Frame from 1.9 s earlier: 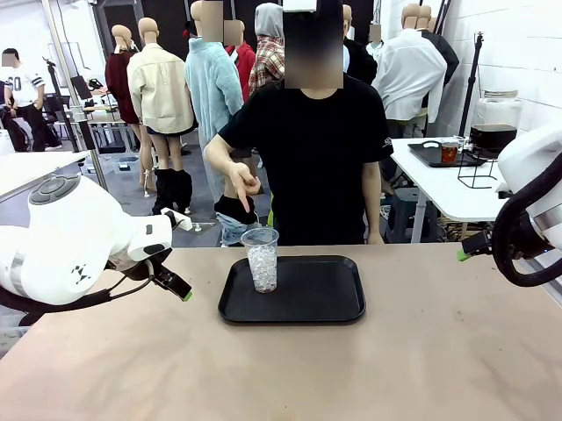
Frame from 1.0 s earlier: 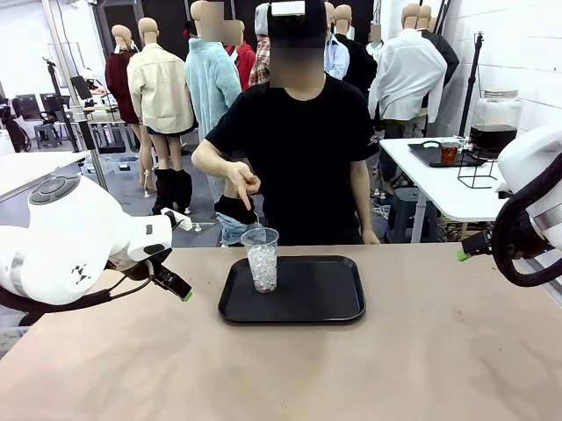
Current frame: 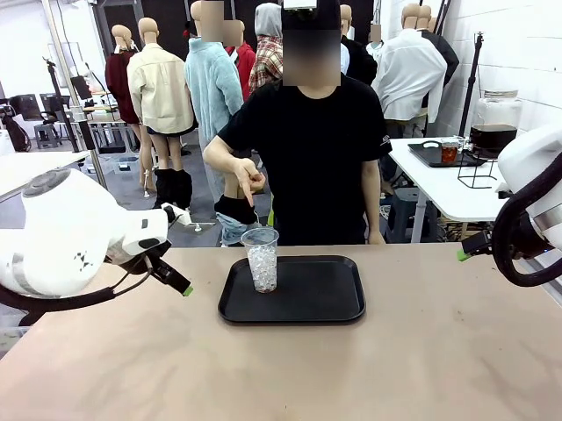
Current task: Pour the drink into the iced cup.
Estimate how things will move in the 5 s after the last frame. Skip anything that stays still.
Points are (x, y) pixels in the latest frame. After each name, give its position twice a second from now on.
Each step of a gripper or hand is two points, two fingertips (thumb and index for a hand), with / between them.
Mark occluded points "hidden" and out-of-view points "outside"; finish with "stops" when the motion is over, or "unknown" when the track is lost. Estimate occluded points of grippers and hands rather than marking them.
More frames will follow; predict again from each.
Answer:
robot's left gripper: (189, 293)/(164, 276) (174, 288)/(165, 267) (174, 290)/(168, 267) (191, 281)/(195, 260) (209, 274)/(215, 253) (211, 273)/(217, 252) (236, 269)/(240, 250) (244, 269)/(247, 251) (246, 272)/(249, 254) (252, 274)/(257, 257) (258, 276)/(263, 258)

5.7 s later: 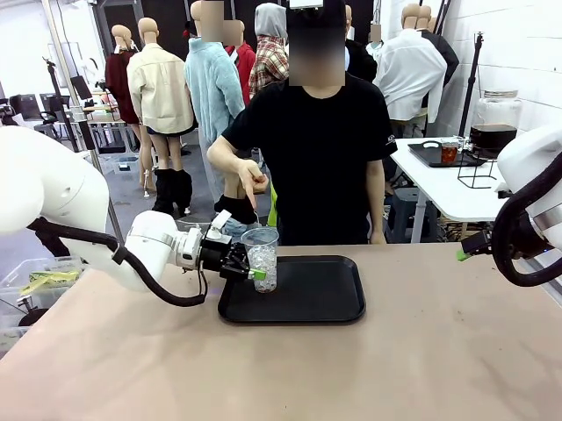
clear plastic cup with ice: (262, 260) (262, 259) (262, 258) (262, 257) (259, 254) (249, 216) (254, 191) (257, 178) (258, 179) (259, 177) (264, 171)
hand on the left: (264, 179)/(256, 209) (264, 178)/(255, 207) (264, 176)/(255, 206) (269, 191)/(261, 214) (284, 232)/(276, 236) (271, 242)/(267, 250) (264, 217)/(259, 231) (268, 195)/(257, 215) (280, 186)/(262, 208) (279, 184)/(264, 204) (282, 180)/(268, 195)
robot's left gripper: (266, 277)/(271, 260) (270, 275)/(274, 263) (272, 273)/(274, 264) (268, 270)/(270, 261) (266, 269)/(268, 259) (256, 229)/(257, 219) (262, 197)/(259, 189) (270, 188)/(266, 181) (269, 188)/(266, 182) (269, 187)/(265, 180) (262, 185)/(255, 172)

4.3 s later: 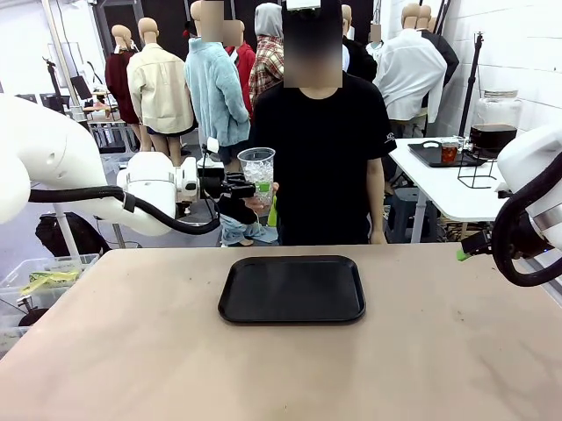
clear plastic cup with ice: (257, 179) (262, 174) (268, 167) (260, 168) (252, 169) (255, 168) (292, 165) (356, 149) (393, 149) (420, 158) (437, 163)
hand on the left: (278, 185)/(263, 207) (281, 182)/(267, 200) (284, 177)/(268, 186) (275, 176)/(260, 182) (269, 178)/(252, 183) (272, 176)/(254, 181) (306, 171)/(296, 177) (362, 157)/(365, 160) (395, 153)/(400, 159) (423, 162)/(428, 166) (454, 145)/(457, 149)
hand on the right: (371, 245)/(378, 252) (372, 245)/(378, 252) (371, 245)/(377, 252) (364, 244)/(372, 250) (364, 243)/(373, 247) (364, 242)/(375, 246) (366, 232)/(376, 235) (373, 191)/(381, 193) (387, 150)/(396, 151) (412, 155)/(422, 153) (429, 160)/(440, 157)
robot's left gripper: (269, 188)/(266, 181) (267, 187)/(262, 177) (251, 188)/(243, 176) (196, 214)/(190, 200) (138, 216)/(119, 203) (132, 221)/(111, 211) (134, 233)/(108, 222) (134, 253)/(106, 245) stops

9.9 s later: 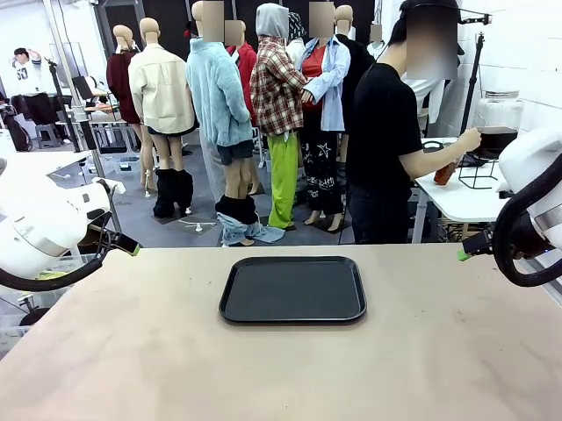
clear plastic cup with ice: (450, 166) (445, 165) (440, 165) (436, 164) (432, 150) (429, 135) (435, 137) (439, 140) stops
hand on the left: (476, 130)/(479, 134) (467, 137)/(471, 142) (459, 145)/(463, 151) (450, 153)/(455, 159) (435, 162)/(437, 169) (419, 172)/(418, 179) (415, 169)/(414, 177) (398, 173)/(395, 181) (353, 191)/(350, 199) (308, 209)/(304, 216) (286, 223)/(282, 230)
hand on the right: (442, 163)/(453, 160) (438, 161)/(449, 158) (435, 160)/(445, 156) (431, 158)/(441, 154) (432, 146)/(438, 142) (433, 135)/(434, 130) (437, 138)/(439, 132) (431, 152)/(434, 147) (407, 176)/(411, 173) (383, 200)/(388, 200) (372, 220)/(378, 222)

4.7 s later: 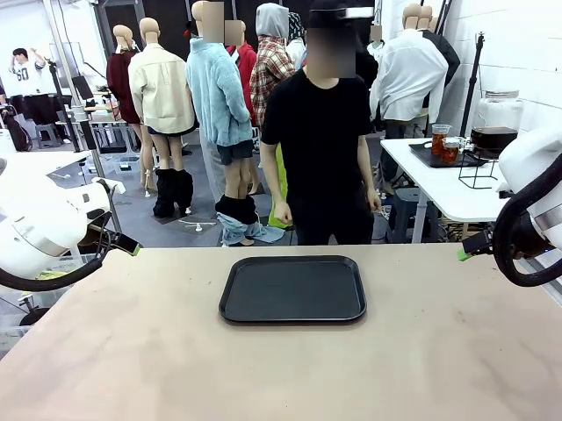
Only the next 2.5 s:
hand on the left: (291, 217)/(286, 224) (282, 227)/(278, 234) (274, 238)/(270, 244) (260, 243)/(254, 250) (254, 244)/(249, 251) (254, 243)/(249, 251)
hand on the right: (373, 210)/(379, 210) (371, 226)/(377, 230) (369, 243)/(375, 250) (360, 244)/(367, 251) stops

